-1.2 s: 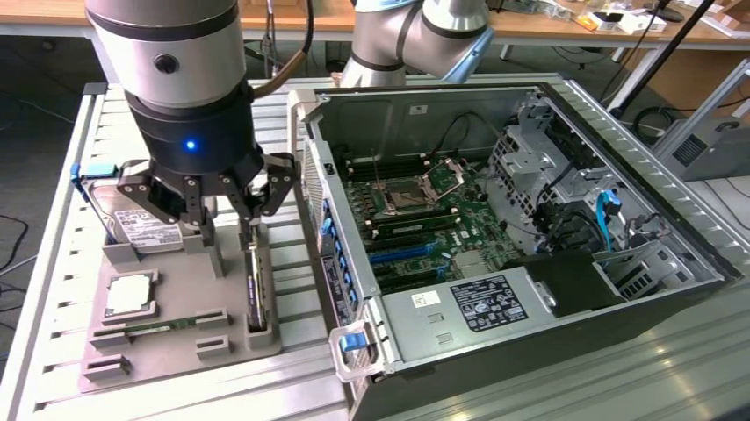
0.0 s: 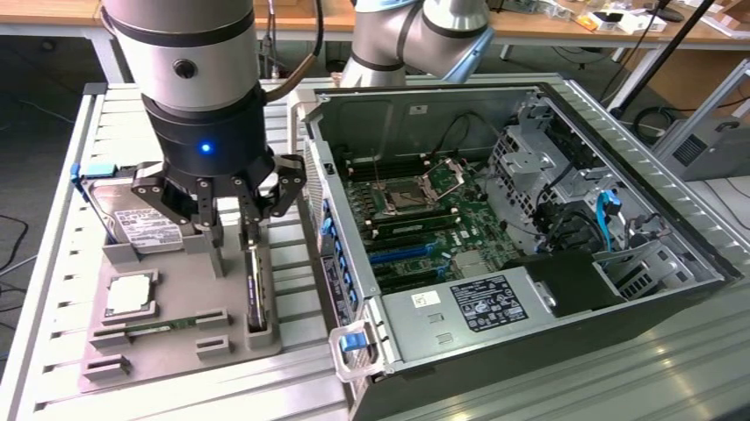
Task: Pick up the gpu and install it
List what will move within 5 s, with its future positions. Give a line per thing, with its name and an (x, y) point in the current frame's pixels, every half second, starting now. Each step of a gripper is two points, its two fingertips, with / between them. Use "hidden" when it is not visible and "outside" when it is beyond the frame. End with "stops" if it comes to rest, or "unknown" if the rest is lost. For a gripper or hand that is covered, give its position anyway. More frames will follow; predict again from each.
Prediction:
gripper: (255, 235)/(221, 238) (262, 235)/(229, 238) (269, 234)/(236, 237) (277, 233)/(244, 236) (278, 230)/(246, 233) (278, 231)/(246, 234) (278, 233)/(246, 236) (278, 235)/(247, 238) (278, 239)/(247, 242) stops

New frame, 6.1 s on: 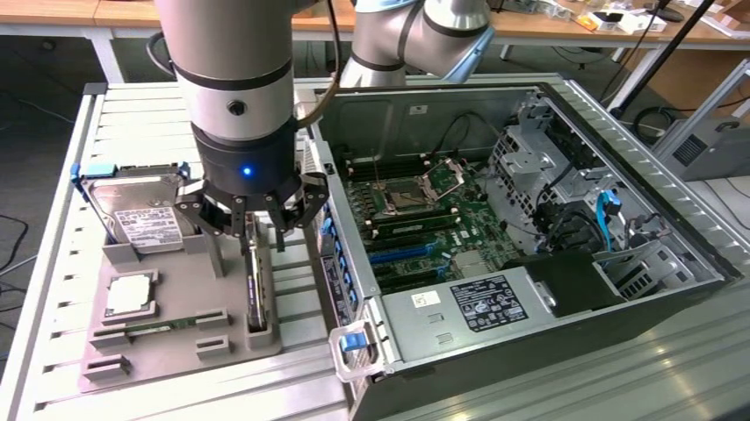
gripper: (278, 245)/(248, 248) (275, 247)/(244, 251) (271, 250)/(241, 253) (268, 253)/(237, 256) (266, 255)/(236, 259) (265, 255)/(236, 258) (265, 257)/(237, 260) (266, 262)/(237, 265) (266, 265)/(238, 268) stops

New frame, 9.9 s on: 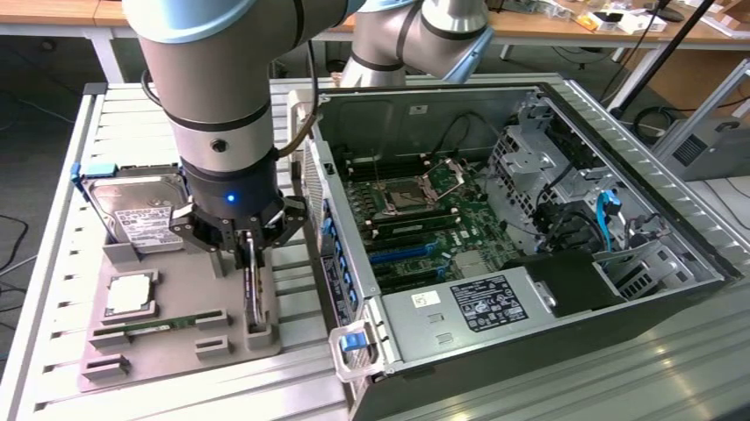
graphics card: (253, 277) (253, 276) (253, 275) (252, 274) (252, 272) (252, 270) (251, 268) (251, 265) (250, 263) stops
gripper: (259, 259)/(244, 261) (259, 258)/(244, 260) (259, 257)/(243, 259) (258, 256)/(243, 257) (258, 254)/(243, 255) (258, 252)/(242, 254) (258, 249)/(242, 251) (257, 247)/(242, 249) (257, 245)/(241, 247) stops

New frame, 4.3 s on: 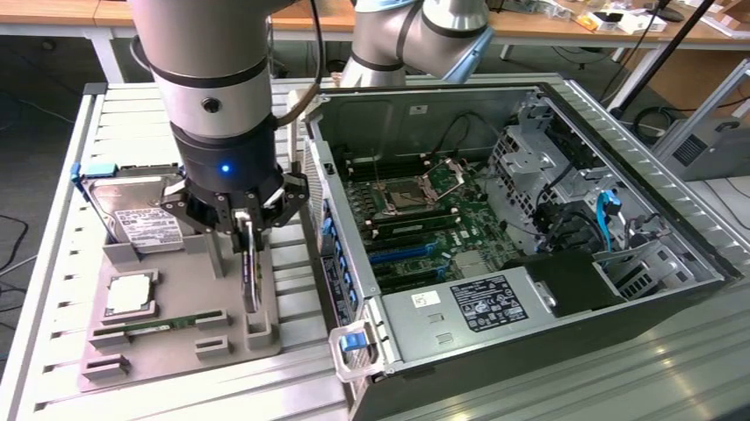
graphics card: (250, 262) (249, 260) (249, 257) (249, 255) (248, 252) (248, 250) (247, 247) (247, 244) (247, 242) (246, 239) (246, 235)
gripper: (257, 243)/(241, 245) (257, 241)/(240, 243) (256, 239)/(240, 241) (256, 237)/(240, 238) (256, 235)/(239, 236) (255, 232)/(239, 234) (255, 229)/(238, 231) (255, 226)/(238, 228) (254, 224)/(237, 225) stops

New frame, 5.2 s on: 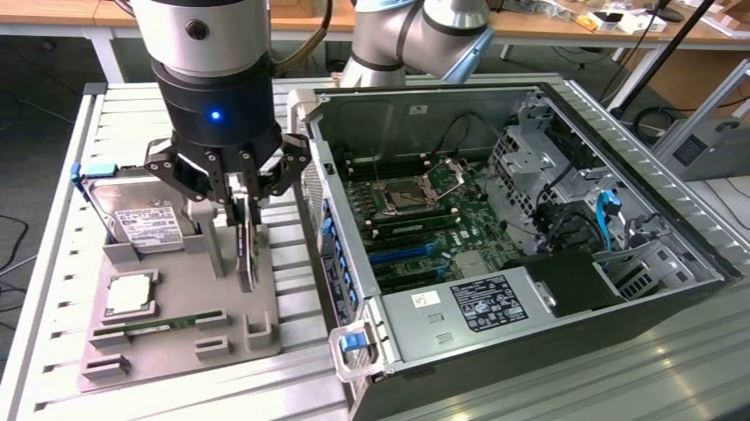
graphics card: (246, 234) (246, 230) (245, 226) (245, 223) (244, 220) (243, 217) (243, 214) (243, 211) (242, 207) (241, 204) (241, 201)
gripper: (253, 216)/(236, 218) (253, 212)/(235, 214) (252, 209)/(234, 211) (252, 206)/(234, 208) (252, 203)/(233, 205) (251, 201)/(233, 202) (251, 198)/(232, 200) (250, 195)/(232, 197) (250, 193)/(231, 194) (250, 190)/(231, 191) (249, 186)/(230, 187)

